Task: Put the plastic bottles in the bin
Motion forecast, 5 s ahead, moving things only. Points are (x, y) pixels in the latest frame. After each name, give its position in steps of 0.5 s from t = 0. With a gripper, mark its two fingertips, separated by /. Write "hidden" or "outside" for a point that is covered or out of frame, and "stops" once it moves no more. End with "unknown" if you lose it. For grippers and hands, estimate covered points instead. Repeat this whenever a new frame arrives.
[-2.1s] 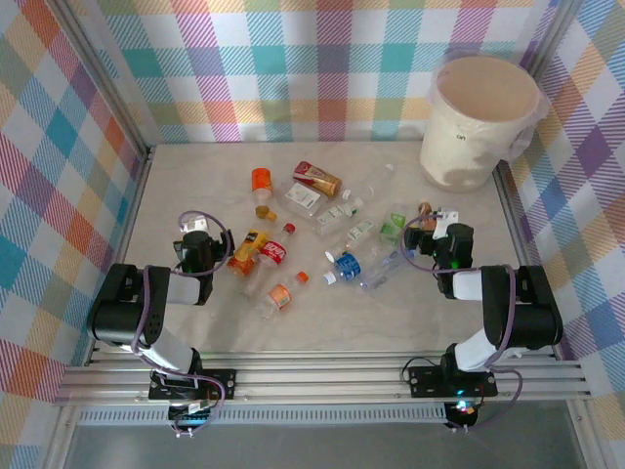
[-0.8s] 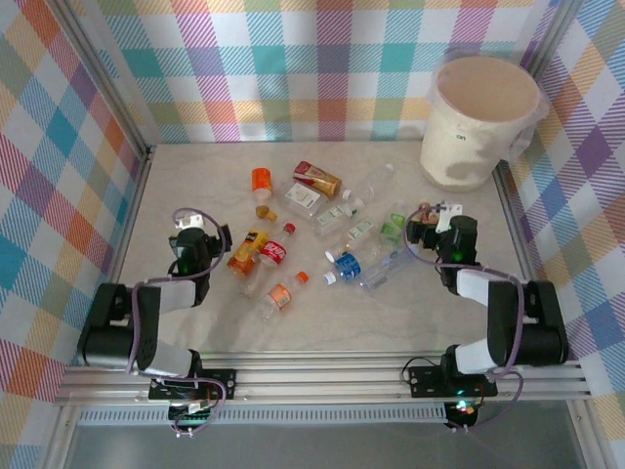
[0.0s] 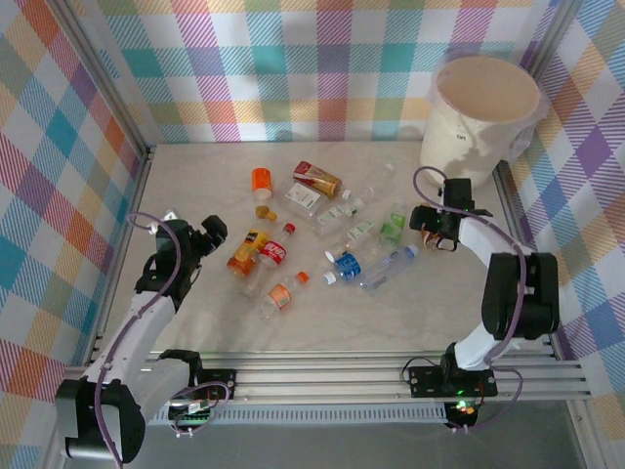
small brown-label bottle: (429, 226) (432, 224) (440, 188) (460, 130) (479, 72) hidden hidden hidden hidden hidden hidden
robot's left gripper: (188, 238)/(214, 217) (204, 247)/(227, 227) (234, 236)/(258, 222) (282, 217)/(304, 213) (278, 221)/(303, 216) (266, 230)/(294, 224) (260, 233)/(289, 227) (265, 244)/(295, 241) (264, 281)/(295, 287) (270, 292)/(297, 305) (279, 299)/(299, 308)
robot's right gripper: (423, 219)/(452, 226) (426, 232)/(446, 237) (432, 203)/(450, 207) (445, 128)/(461, 133) (468, 85)/(483, 94) (461, 87)/(479, 97) (452, 90)/(472, 101) (453, 90)/(478, 102) (454, 114)/(486, 127) (433, 165)/(462, 174) (432, 168)/(461, 177)

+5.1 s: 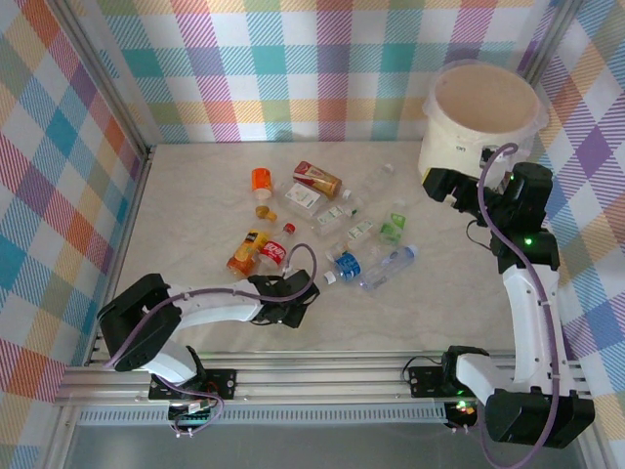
clear bottle with orange cap and label: (284, 292) (290, 273) (297, 253) (337, 216) (356, 206) (361, 203) (367, 200) (380, 176) (414, 118) (441, 94) (455, 102)
robot's left gripper: (280, 299)/(299, 307) (281, 297)/(298, 302) (294, 262)/(308, 263) (342, 217)/(351, 221) (364, 211)/(370, 217) (369, 210)/(374, 215) (366, 208)/(377, 214) (312, 210)/(340, 213) (259, 216)/(292, 210) (250, 231)/(283, 222) (237, 241)/(270, 229)
robot's right gripper: (432, 168)/(461, 177) (427, 174)/(456, 181) (398, 189)/(423, 189) (364, 188)/(382, 186) (355, 189)/(368, 188) (353, 194)/(361, 192) (357, 189)/(366, 189) (377, 168)/(390, 169) (410, 96)/(426, 99) (471, 72)/(484, 81) (477, 84)/(490, 92)

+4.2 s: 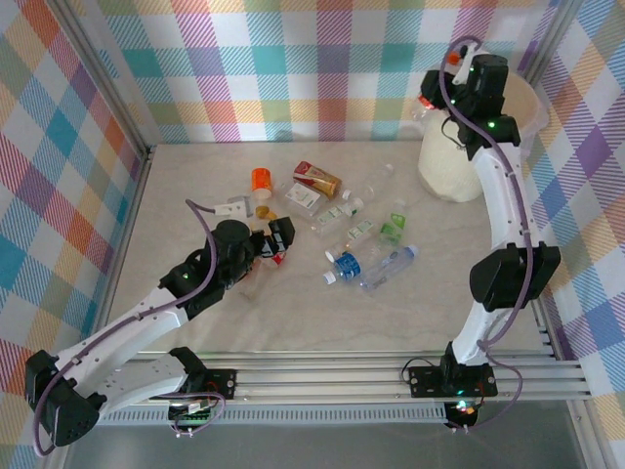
clear bottle with orange cap and label: (433, 90) (447, 97) (461, 105) hidden hidden hidden (472, 135) stops
bluish clear bottle: (388, 268) (388, 268) (388, 268) (388, 268) (388, 268) (388, 268) (388, 268) (389, 269) (395, 274) (401, 277) (406, 271)
robot's left gripper: (251, 221)/(284, 214) (250, 234)/(282, 224) (224, 252)/(259, 238) (216, 261)/(252, 248) (222, 262)/(257, 250) (243, 250)/(277, 241) (244, 247)/(276, 237) (239, 251)/(269, 238) (239, 251)/(270, 239) (241, 253)/(272, 241) (266, 247)/(296, 241)
robot's right gripper: (438, 74)/(453, 79) (481, 73)/(494, 83) (471, 95)/(484, 102) (466, 97)/(487, 107) (458, 88)/(490, 99) (407, 137)/(444, 142) (406, 234)/(433, 255) (382, 262)/(406, 285) (388, 268)/(411, 284) (392, 271)/(414, 281) (397, 267)/(412, 271)

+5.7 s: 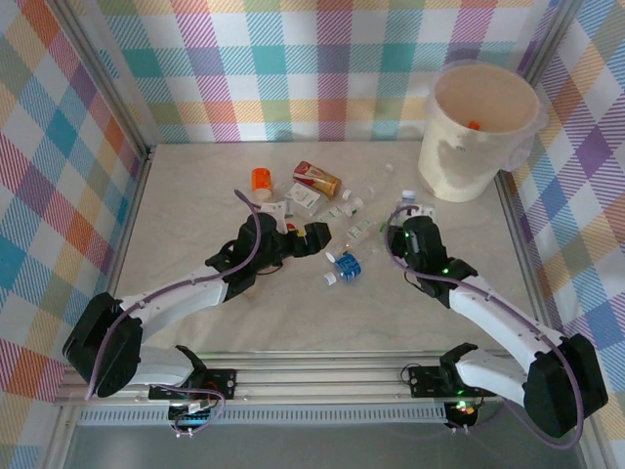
bluish clear bottle: (404, 228) (425, 152) (449, 88) (480, 80) (504, 88) hidden hidden hidden hidden hidden hidden
robot's left gripper: (304, 227)/(328, 223) (302, 227)/(326, 220) (288, 230)/(313, 221) (279, 233)/(304, 223) (273, 237)/(300, 226) (271, 239)/(298, 228) (265, 245)/(294, 233) (248, 255)/(280, 244) (242, 263)/(276, 256) (250, 262)/(282, 261) (259, 268)/(287, 270)
robot's right gripper: (397, 225)/(412, 227) (406, 147)/(420, 149) (445, 88)/(460, 91) (481, 78)/(496, 82) (508, 89)/(525, 94) (510, 93)/(536, 101) (497, 96)/(536, 108) (470, 94)/(511, 103) (425, 151)/(451, 163) (422, 162)/(446, 176) (420, 163)/(443, 177)

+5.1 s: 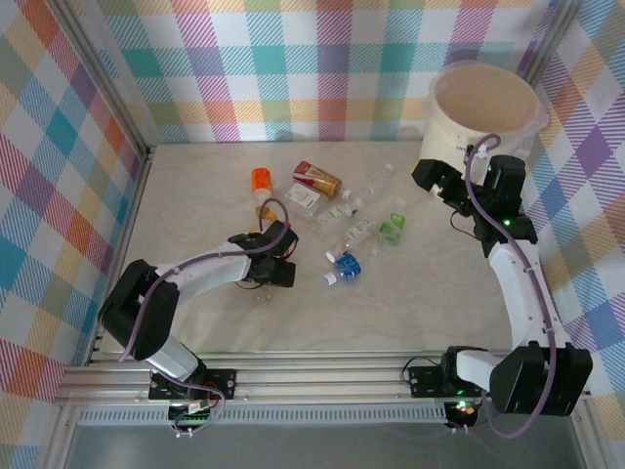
red-label cola bottle: (274, 263) (278, 264) (299, 244) (319, 223) (337, 209) (346, 204) (351, 202) (369, 187) (404, 150) (453, 104) (483, 76)
robot's left gripper: (261, 269)/(288, 272) (269, 272)/(288, 275) (273, 268)/(287, 270) (307, 239)/(319, 240) (347, 221)/(354, 226) (353, 221)/(359, 228) (350, 219)/(360, 228) (320, 215)/(349, 222) (274, 223)/(308, 220) (253, 233)/(288, 225) (247, 240)/(282, 231)
robot's right gripper: (419, 163)/(442, 177) (394, 172)/(416, 181) (384, 179)/(406, 185) (371, 186)/(391, 187) (341, 190)/(357, 185) (338, 184)/(348, 181) (340, 182)/(350, 180) (362, 172)/(380, 172) (399, 124)/(424, 121) (457, 60)/(485, 63) (488, 62)/(513, 70)

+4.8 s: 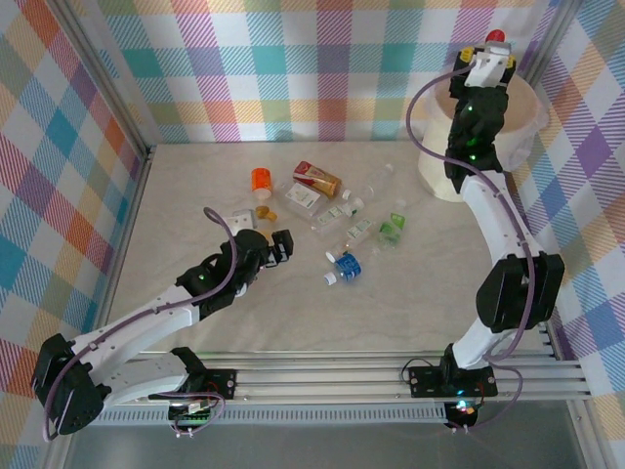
red-label cola bottle: (483, 76) hidden hidden hidden hidden hidden (488, 135) stops
robot's left gripper: (248, 237)/(283, 228) (247, 240)/(282, 231) (249, 242)/(283, 233) (251, 245)/(285, 236) (250, 246)/(283, 236) (254, 247)/(287, 236) (260, 244)/(291, 232) (264, 245)/(293, 231) (265, 246)/(293, 233) (266, 248)/(295, 234) (278, 251)/(307, 240)
robot's right gripper: (481, 49)/(508, 56) (489, 84)/(511, 92) (482, 85)/(502, 92) (476, 81)/(509, 92) (474, 81)/(512, 93) (457, 109)/(494, 121) (415, 167)/(441, 183) (378, 218)/(407, 233) (385, 224)/(411, 236) (385, 225)/(410, 232) (391, 228)/(409, 230)

